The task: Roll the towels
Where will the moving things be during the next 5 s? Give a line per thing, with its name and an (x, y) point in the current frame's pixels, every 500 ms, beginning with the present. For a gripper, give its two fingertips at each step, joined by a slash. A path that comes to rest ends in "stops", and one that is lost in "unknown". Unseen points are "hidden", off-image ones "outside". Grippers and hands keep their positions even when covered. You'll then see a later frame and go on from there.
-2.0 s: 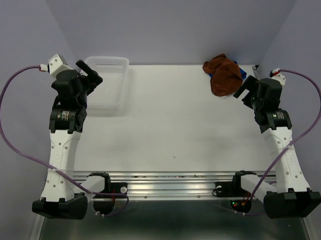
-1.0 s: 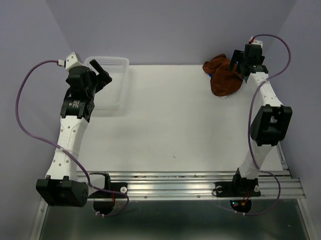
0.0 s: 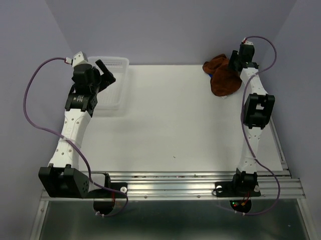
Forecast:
brown towel: (224, 75) (223, 75) (225, 64) (201, 61) (170, 86) (183, 132) (189, 132) (192, 131) (190, 131) (185, 130) (182, 129)
robot's left gripper: (97, 83)/(112, 74) (97, 83)/(113, 74) (98, 83)/(113, 74) (97, 82)/(112, 72) (95, 86)/(110, 76) (107, 101)/(121, 92) (135, 139)/(149, 133) (143, 151)/(156, 147) (155, 147)/(155, 147) (146, 144)/(146, 144) (139, 132)/(139, 132)
robot's right gripper: (231, 65)/(238, 67) (235, 65)/(235, 65) (232, 52)/(232, 52) (204, 31)/(204, 31) (188, 33)/(188, 33) (221, 98)/(230, 105) (227, 101)/(241, 107) (225, 112)/(240, 120) (226, 112)/(241, 120) (206, 127)/(223, 127) (199, 130)/(215, 124)

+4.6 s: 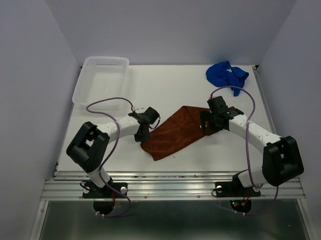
brown towel: (184, 130) (181, 129) (180, 128) (180, 128) (180, 128) (179, 126) (178, 116) (179, 108) (181, 119) (182, 128) (182, 118)
robot's left gripper: (142, 140)/(142, 140) (139, 132)/(139, 132) (139, 132)/(139, 132) (138, 131)/(138, 131) (138, 131)/(138, 131) (137, 131)/(137, 131) (133, 105)/(133, 105) (110, 94)/(110, 94) (104, 97)/(104, 97) (131, 102)/(131, 102) (135, 90)/(135, 90)
robot's right gripper: (204, 129)/(221, 127) (199, 130)/(215, 124) (200, 132)/(215, 126) (204, 131)/(211, 128) (205, 131)/(206, 130) (207, 127)/(207, 127) (221, 102)/(222, 102) (251, 88)/(251, 88) (273, 99)/(273, 99) (235, 114)/(236, 114) (233, 100)/(233, 100)

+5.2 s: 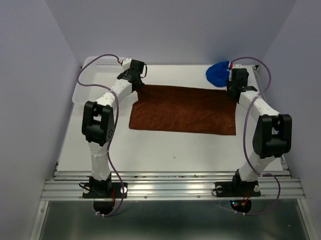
brown towel: (184, 109) (186, 109) (185, 112) (185, 113) (185, 114) stops
robot's left gripper: (135, 86)/(135, 86) (136, 90)/(136, 90) (134, 97)/(134, 97) (135, 101)/(135, 101) (134, 106)/(134, 106) (134, 115)/(134, 115) (133, 119)/(136, 119) (125, 122)/(139, 122) (131, 108)/(147, 106) (139, 108)/(154, 105) (138, 111)/(152, 107)
robot's right gripper: (235, 93)/(235, 93) (232, 91)/(233, 91) (237, 98)/(237, 98) (237, 104)/(237, 104) (234, 112)/(234, 111) (235, 114)/(235, 114) (234, 118)/(236, 117) (233, 120)/(248, 113) (230, 100)/(247, 98) (214, 111)/(227, 115) (214, 116)/(226, 121)

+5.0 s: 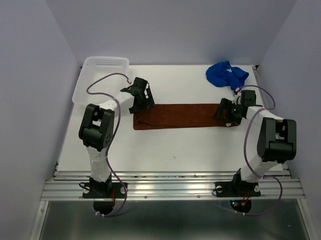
brown towel: (185, 116) (186, 116) (187, 116) (188, 116) (188, 116) (188, 116) (188, 116) (188, 116) (190, 116) (193, 116) (198, 115)
robot's left gripper: (138, 111)/(152, 107) (134, 112)/(148, 107) (134, 111)/(148, 107) (142, 112)/(157, 110) (140, 126)/(154, 122) (137, 125)/(151, 121) (135, 123)/(149, 119) (130, 121)/(145, 116) (131, 121)/(145, 116) (133, 121)/(148, 116) (142, 120)/(150, 118)
robot's right gripper: (214, 116)/(226, 121) (216, 116)/(229, 121) (216, 116)/(230, 120) (217, 112)/(231, 115) (217, 117)/(231, 121) (219, 117)/(233, 121) (222, 112)/(237, 116) (233, 109)/(248, 113) (236, 115)/(240, 116) (241, 115)/(242, 115) (247, 112)/(248, 112)

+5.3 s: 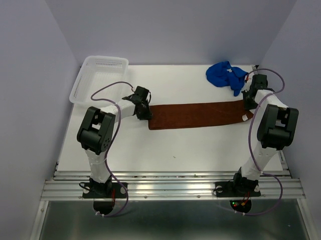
brown towel: (201, 115) (203, 115) (195, 114) (189, 114) (184, 114) (181, 114) (179, 114) (178, 115) (178, 115) (176, 116) (173, 116)
robot's left gripper: (149, 119)/(151, 118) (154, 119)/(154, 119) (154, 119)/(154, 119) (154, 118)/(154, 118) (154, 118)/(154, 118) (154, 118)/(154, 118) (154, 118)/(154, 118) (154, 118)/(154, 118) (154, 118)/(154, 118) (149, 118)/(149, 118) (140, 117)/(150, 113)
robot's right gripper: (248, 109)/(249, 109) (248, 105)/(249, 104) (226, 98)/(227, 98) (197, 102)/(198, 102) (181, 102)/(182, 102) (172, 102)/(173, 102) (166, 104)/(166, 104) (163, 108)/(163, 108) (160, 113)/(161, 112) (154, 114)/(160, 112) (156, 103)/(170, 100)

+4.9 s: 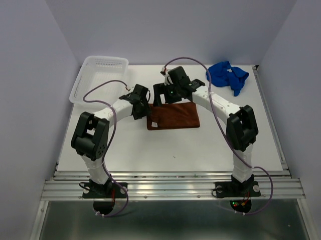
brown towel: (173, 116) (173, 116) (173, 116) (167, 119) (160, 121) (160, 121) (160, 121) (159, 121) (159, 121) (161, 120) (164, 119)
robot's left gripper: (142, 117)/(150, 114) (150, 107)/(165, 102) (163, 114)/(178, 112) (149, 123)/(164, 121) (140, 123)/(155, 119) (139, 121)/(155, 118) (147, 125)/(163, 123) (133, 128)/(148, 124) (137, 123)/(152, 119) (142, 116)/(157, 112) (150, 109)/(164, 106)
robot's right gripper: (153, 106)/(167, 102) (178, 102)/(192, 102) (187, 105)/(202, 105) (190, 105)/(205, 105) (178, 106)/(191, 104) (165, 112)/(177, 111) (166, 112)/(179, 112) (167, 113)/(180, 112) (167, 112)/(180, 111) (169, 113)/(181, 111) (172, 122)/(185, 120)

